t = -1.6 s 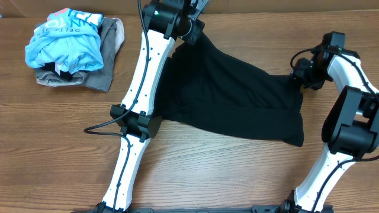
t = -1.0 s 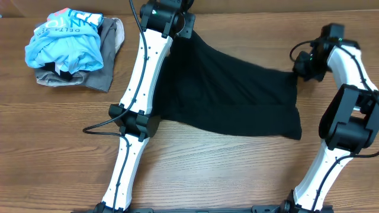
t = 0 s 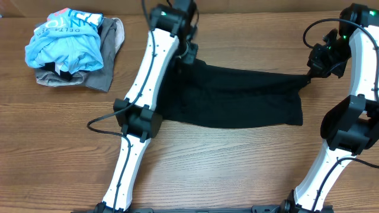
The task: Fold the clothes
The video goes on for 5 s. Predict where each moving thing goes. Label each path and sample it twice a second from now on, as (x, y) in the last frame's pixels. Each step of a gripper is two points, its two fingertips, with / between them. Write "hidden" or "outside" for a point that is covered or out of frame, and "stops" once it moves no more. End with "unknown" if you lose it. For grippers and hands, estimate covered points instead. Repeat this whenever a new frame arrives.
black shirt: (225, 96) (221, 96) (218, 96) (214, 96) (231, 97) (247, 98) (235, 97) stops
robot's left gripper: (184, 66)/(184, 66) (168, 86)/(168, 86) (155, 95)/(181, 102) (141, 57)/(171, 61) (128, 27)/(163, 29) (125, 27)/(160, 28) (125, 27)/(160, 28) (127, 28)/(162, 29) (154, 63)/(181, 67) (173, 81)/(194, 85) (182, 88)/(201, 92)
robot's right gripper: (309, 76)/(309, 76) (303, 87)/(303, 87) (287, 97)/(307, 107) (281, 101)/(293, 108) (295, 105)/(296, 106) (324, 95)/(325, 96) (272, 89)/(275, 90) (240, 92)/(250, 96) (263, 85)/(274, 90) (266, 85)/(279, 91) (265, 85)/(279, 91)

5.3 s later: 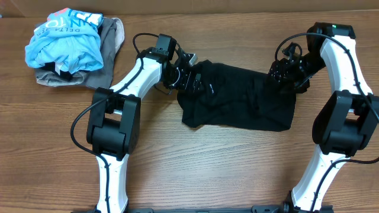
black shirt: (236, 97) (237, 97) (238, 98) (238, 98) (233, 98) (211, 96) (207, 97) (216, 99) (224, 101) stops
robot's left gripper: (186, 86)/(206, 89) (193, 86)/(212, 87) (197, 86)/(216, 87) (200, 87)/(219, 91) (197, 97)/(198, 97) (176, 80)/(176, 80) (179, 80)/(179, 80) (224, 94)/(224, 94) (225, 96)/(237, 103) (247, 54)/(274, 68) outside/(178, 3)
robot's right gripper: (264, 85)/(280, 92) (264, 84)/(281, 91) (264, 83)/(281, 90) (264, 83)/(281, 90) (270, 91)/(270, 91) (255, 96)/(255, 96) (238, 105)/(238, 106) (238, 104)/(238, 104) (284, 52)/(284, 53) (310, 48)/(314, 53) (247, 62)/(261, 64)

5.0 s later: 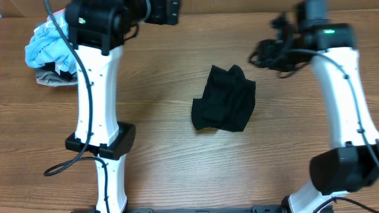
black shirt: (226, 102) (226, 102) (226, 102) (226, 102) (227, 102) (227, 102) (227, 102) (228, 103) (231, 104) (233, 105) (234, 106)
robot's left gripper: outside/(178, 3) (124, 13)/(159, 13) (112, 14)/(147, 13) (112, 15)/(147, 14) (112, 18)/(147, 18) (112, 18)/(147, 18) (112, 18)/(147, 19) (113, 19)/(148, 19) (117, 26)/(151, 27) (118, 25)/(151, 26) (133, 27)/(164, 32)
robot's right gripper: (247, 62)/(261, 64) (207, 76)/(223, 74) (213, 74)/(225, 72) (235, 83)/(235, 83) (265, 90)/(267, 90) (242, 82)/(256, 85) (227, 115)/(241, 117) (242, 125)/(242, 125) (253, 126)/(253, 126) (264, 134)/(264, 134) (261, 89)/(288, 101)

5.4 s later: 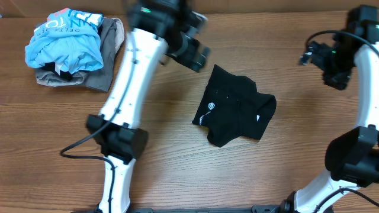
black shirt: (235, 107) (235, 107) (231, 106) (207, 94) (192, 91) (190, 91) (189, 88) (187, 85) (186, 82) (183, 80) (174, 78)
robot's left gripper: (181, 55)/(208, 67) (200, 93)/(222, 105) (195, 98)/(217, 111) (163, 78)/(186, 89) (159, 57)/(184, 72) (177, 72)/(198, 92) (196, 85)/(213, 105) (195, 82)/(212, 102) (196, 83)/(208, 95) (199, 86)/(200, 87) (185, 82)/(186, 83)
robot's right gripper: (301, 65)/(326, 82) (314, 67)/(335, 83) (313, 68)/(334, 84) (313, 67)/(334, 83) (309, 63)/(332, 82) stops

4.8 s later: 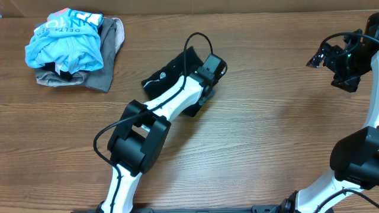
black shirt: (178, 82) (165, 67) (153, 50) hidden (32, 28) (46, 26) (70, 27) (75, 27) stops
robot's left gripper: (192, 88)/(193, 89) (179, 55)/(180, 56) outside outside outside outside/(64, 2) (67, 2)/(99, 8) outside outside outside outside
robot's right gripper: (307, 65)/(332, 83) (307, 66)/(332, 83) (307, 67)/(332, 84) (306, 67)/(330, 85) (306, 68)/(329, 86) (305, 69)/(329, 87) (306, 68)/(330, 86) (318, 48)/(351, 62) (325, 50)/(361, 63) (324, 51)/(362, 63) (291, 60)/(329, 56)

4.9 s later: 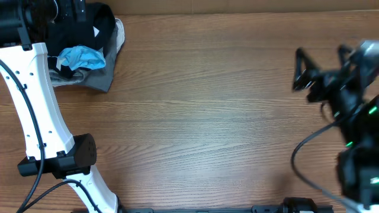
robot's left gripper: outside outside outside outside outside outside (90, 20)/(130, 28) (125, 49)/(159, 61) (108, 98)/(143, 106) (102, 117)/(137, 120) (100, 126)/(131, 125)
robot's right gripper: (300, 48)/(341, 44) (277, 103)/(312, 99) (272, 117)/(304, 114) (269, 121)/(300, 119) stops

